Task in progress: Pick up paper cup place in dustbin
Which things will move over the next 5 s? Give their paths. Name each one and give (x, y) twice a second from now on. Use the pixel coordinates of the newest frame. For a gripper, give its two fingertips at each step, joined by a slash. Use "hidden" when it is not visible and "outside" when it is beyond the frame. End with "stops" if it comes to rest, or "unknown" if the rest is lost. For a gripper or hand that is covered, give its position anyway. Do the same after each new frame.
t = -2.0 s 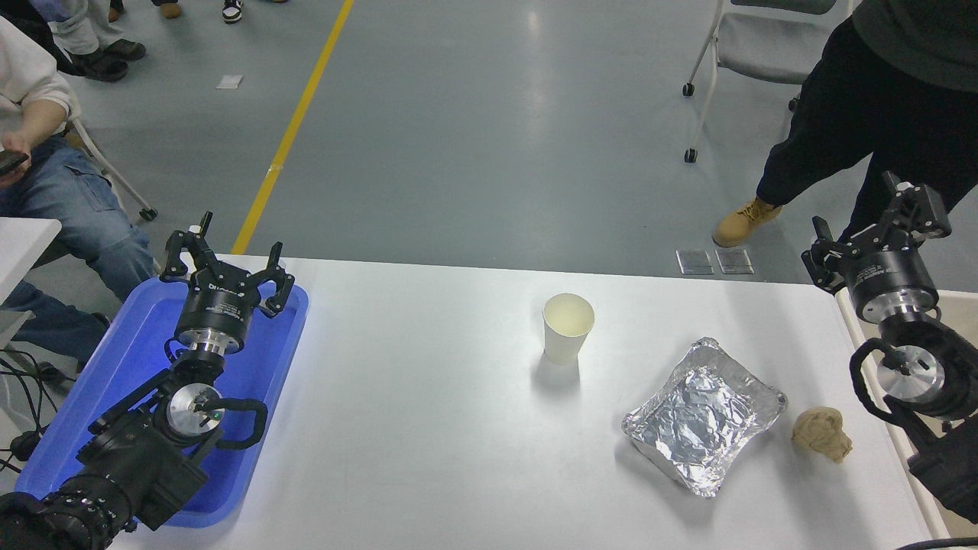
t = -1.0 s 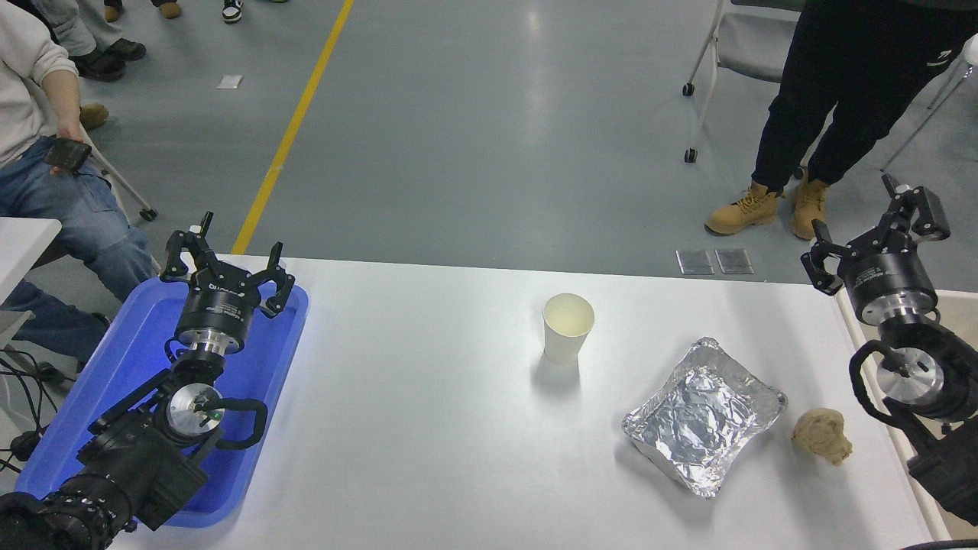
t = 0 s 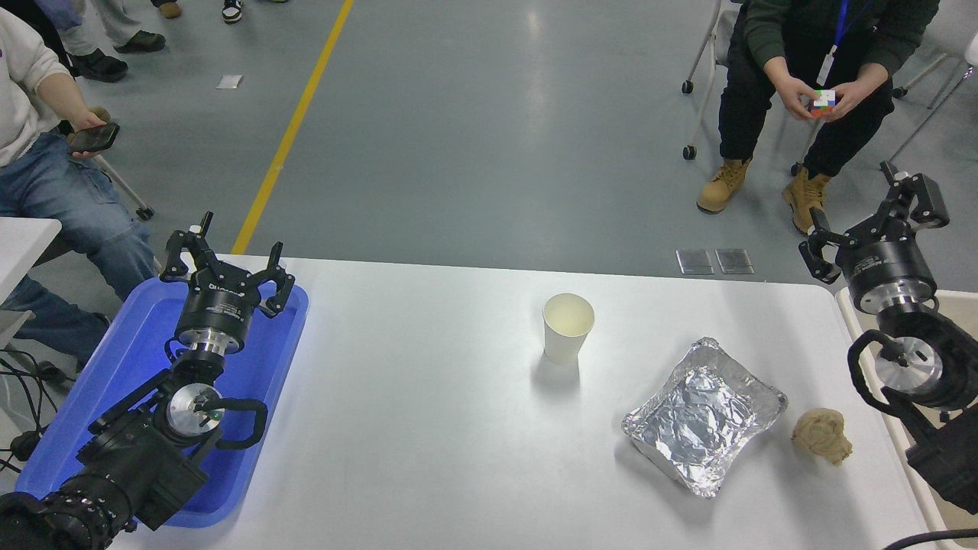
robot's right gripper: (880, 165)/(814, 208) (888, 144)/(830, 195) (872, 113)/(863, 174) (819, 82)/(854, 128) (725, 125)/(787, 146) (651, 207)/(720, 211) (613, 238)/(682, 243) (596, 263)/(661, 272) (608, 291)/(666, 299) (606, 305)/(660, 320) (601, 298)/(653, 315)

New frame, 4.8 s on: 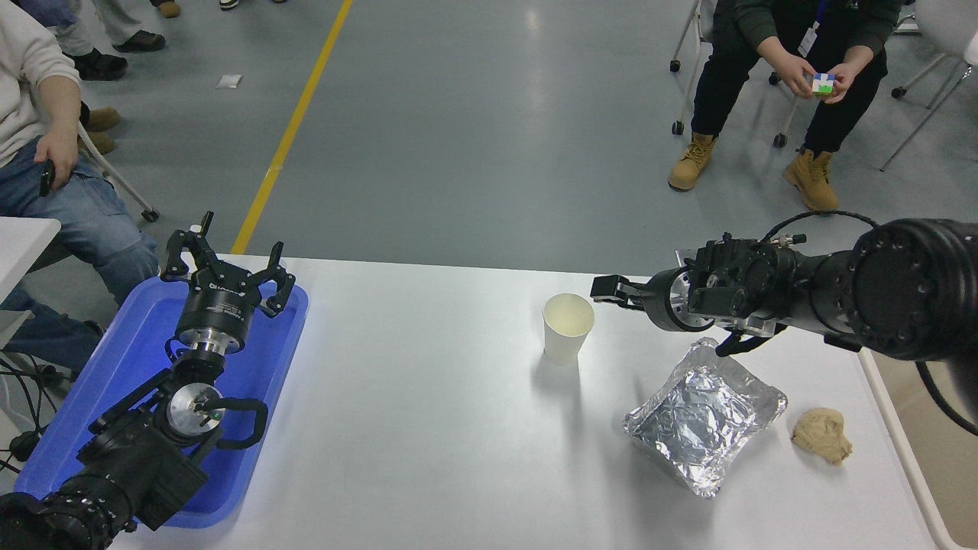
white paper cup: (567, 328) (567, 328) (567, 328) (567, 328) (567, 328) (562, 335) (556, 337) (546, 314) (556, 245) (617, 158) (671, 122)
robot's right gripper: (601, 298)/(655, 314) (589, 302)/(641, 319) (566, 322)/(619, 329) (564, 327)/(616, 335) (580, 326)/(626, 339) (599, 338)/(599, 338) (580, 344)/(580, 344) (570, 319)/(570, 319) (578, 251)/(578, 251) (646, 163)/(646, 163) (706, 114)/(706, 114)

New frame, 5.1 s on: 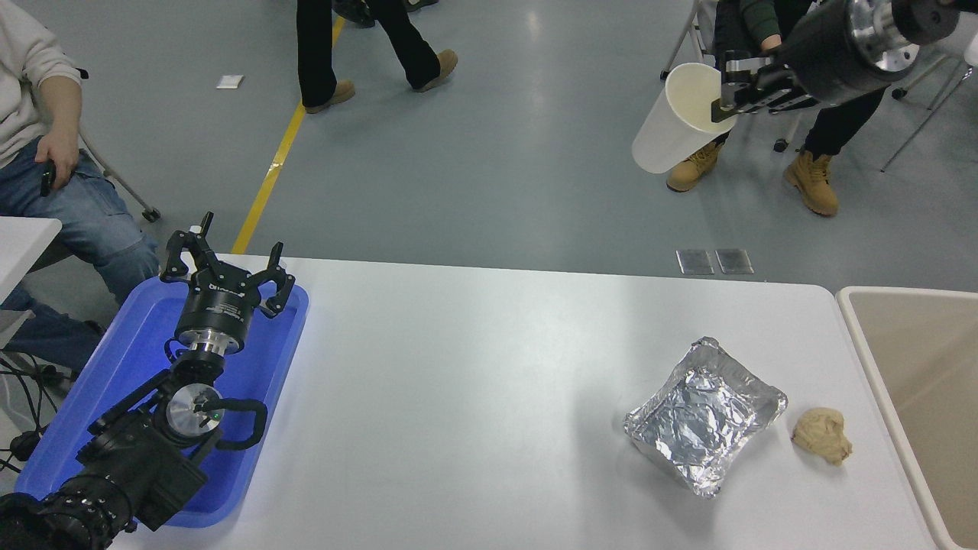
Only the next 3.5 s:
white paper cup: (682, 118) (819, 125) (969, 214) hidden (970, 408) (935, 450) hidden hidden
robot's right gripper: (719, 114)/(719, 114) (883, 132)/(883, 132) outside outside outside (974, 412)/outside (952, 325)/outside (854, 121)/(927, 135)

